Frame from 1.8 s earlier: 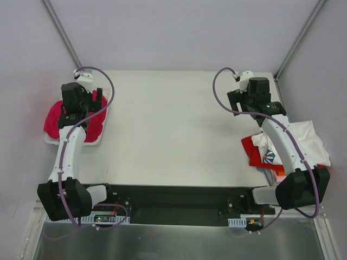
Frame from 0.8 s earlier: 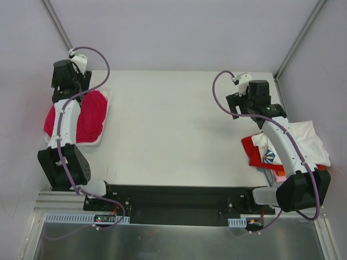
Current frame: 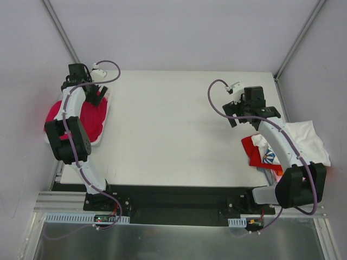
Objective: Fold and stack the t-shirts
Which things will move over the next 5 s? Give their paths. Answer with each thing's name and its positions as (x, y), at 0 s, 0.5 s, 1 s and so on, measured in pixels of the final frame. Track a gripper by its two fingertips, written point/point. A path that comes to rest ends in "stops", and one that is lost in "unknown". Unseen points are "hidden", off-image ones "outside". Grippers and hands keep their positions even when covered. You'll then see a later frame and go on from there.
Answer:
magenta t-shirt: (78, 119) (78, 119) (92, 93) (108, 66) (160, 108) (201, 139) (200, 141) (198, 146) stops
robot's left gripper: (84, 95)/(98, 103) (89, 101)/(94, 103) (91, 98)/(91, 98) (103, 17)/(104, 18) (106, 34)/(131, 52) (114, 73)/(134, 87) (121, 84)/(138, 96) (116, 85)/(133, 98) (141, 105)/(155, 118) (163, 123)/(172, 136) (165, 131)/(172, 144)
robot's right gripper: (231, 120)/(248, 111) (232, 122)/(249, 112) (232, 122)/(249, 113) (233, 125)/(250, 116) (237, 126)/(254, 117) (241, 122)/(259, 112) (230, 121)/(242, 107) (258, 129)/(269, 113) (243, 119)/(261, 109) (232, 124)/(248, 115) (231, 126)/(247, 117)

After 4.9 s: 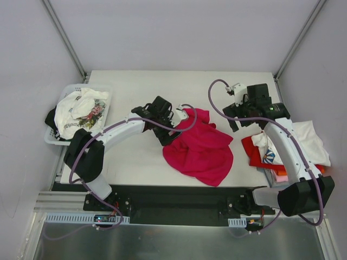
magenta t-shirt: (198, 146) (198, 146) (197, 146) (195, 145) (185, 141) (181, 137) (179, 135) (168, 118) (157, 114) (159, 117) (158, 118)
robot's left gripper: (164, 130)/(171, 143) (169, 136)/(175, 148) (174, 139)/(175, 140) (168, 124)/(168, 125) (157, 100)/(157, 101) (143, 91)/(143, 92) (137, 81)/(138, 82) (134, 51)/(134, 51) (135, 44)/(135, 45) (139, 59)/(140, 60) (136, 62)/(137, 62)
robot's right gripper: (231, 126)/(247, 116) (231, 128)/(248, 118) (231, 130)/(248, 120) (230, 135)/(246, 126) (228, 139)/(244, 129) (229, 139)/(245, 130) (215, 150)/(227, 136) (211, 160)/(220, 145) (210, 158)/(219, 143) (206, 154)/(214, 138) (201, 144)/(210, 128)

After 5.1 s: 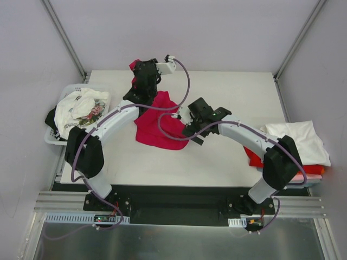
magenta t-shirt: (158, 118) (158, 120) (157, 120) (158, 119) (159, 119) (173, 124) (186, 128) (190, 128) (193, 128) stops
robot's left gripper: (137, 61)/(138, 61) (138, 65)/(140, 69) (136, 69)/(145, 80) (131, 70)/(143, 82) (131, 73)/(142, 86) (123, 69)/(136, 82) (123, 78)/(135, 91) (125, 83)/(136, 96) (130, 95)/(140, 107) (132, 98)/(141, 110) (133, 99)/(142, 111)
robot's right gripper: (197, 140)/(206, 124) (180, 142)/(185, 125) (169, 144)/(172, 128) (173, 147)/(176, 131) (174, 145)/(177, 129) (193, 152)/(197, 136) (214, 152)/(218, 137) (212, 146)/(217, 128) (195, 159)/(197, 142) (184, 159)/(186, 142) (183, 160)/(184, 145)

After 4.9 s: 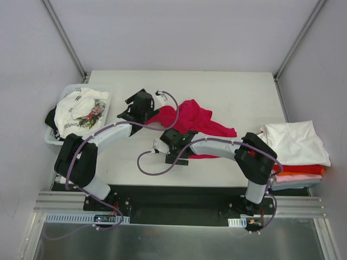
robot's left gripper: (133, 98)/(142, 111) (132, 100)/(142, 112) (132, 100)/(141, 113) (136, 113)/(145, 125) (142, 117)/(150, 129) (146, 119)/(149, 123) (145, 120)/(148, 123) (146, 121)/(147, 122) (146, 121)/(147, 122) (146, 121)/(147, 121) (139, 100)/(140, 101)
robot's right gripper: (183, 160)/(185, 145) (183, 160)/(184, 146) (186, 161)/(187, 148) (186, 160)/(187, 148) (186, 160)/(187, 148) (186, 160)/(187, 148) (186, 160)/(187, 149) (186, 160)/(187, 149) (187, 156)/(187, 155) (188, 155)/(188, 155) (198, 133)/(198, 133)

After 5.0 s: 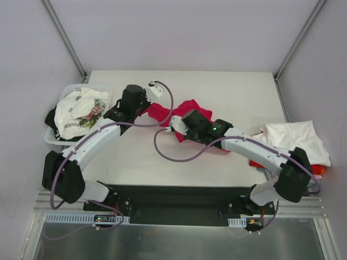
magenta t-shirt: (190, 122) (188, 116) (186, 109) (184, 101) (184, 102) (182, 105) (181, 94) (179, 86) (180, 103) (183, 99) (182, 84)
robot's left gripper: (139, 100)/(140, 100) (129, 94)/(129, 95) (120, 83)/(120, 83) (115, 65)/(116, 65) (101, 56)/(101, 56) (82, 42)/(83, 43) (98, 35)/(98, 36) (68, 53)/(69, 53) (79, 66)/(79, 66) (79, 38)/(80, 38) (73, 47)/(74, 47)
robot's right gripper: (198, 133)/(198, 133) (229, 109)/(229, 109) (248, 93)/(248, 93) (252, 80)/(252, 80) (280, 74)/(280, 74) (291, 65)/(291, 65) (288, 54)/(288, 54) (303, 77)/(303, 77) (307, 90)/(307, 90) (296, 68)/(296, 68) (306, 74)/(306, 74)

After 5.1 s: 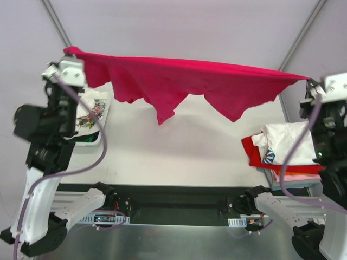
magenta t-shirt: (181, 83) (74, 139) (99, 127) (117, 111) (130, 107) (137, 114) (147, 109) (157, 111) (161, 132) (162, 143) (162, 141)
robot's left gripper: (63, 51)/(64, 51) (23, 73)/(24, 73) (81, 53)/(81, 53) (74, 30)/(75, 30) (107, 53)/(107, 53) (143, 69)/(144, 69) (161, 64)/(162, 64) (131, 39)/(131, 40) (151, 83)/(151, 83) (145, 87)/(146, 87) (140, 89)/(141, 90)
robot's right gripper: (310, 78)/(310, 78) (344, 97)/(344, 97) (280, 82)/(280, 82) (266, 87)/(266, 87) (253, 91)/(253, 91) (246, 95)/(246, 95) (247, 96)/(247, 96) (246, 97)/(246, 97) (243, 103)/(243, 103) (235, 109)/(235, 109) (218, 126)/(218, 126)

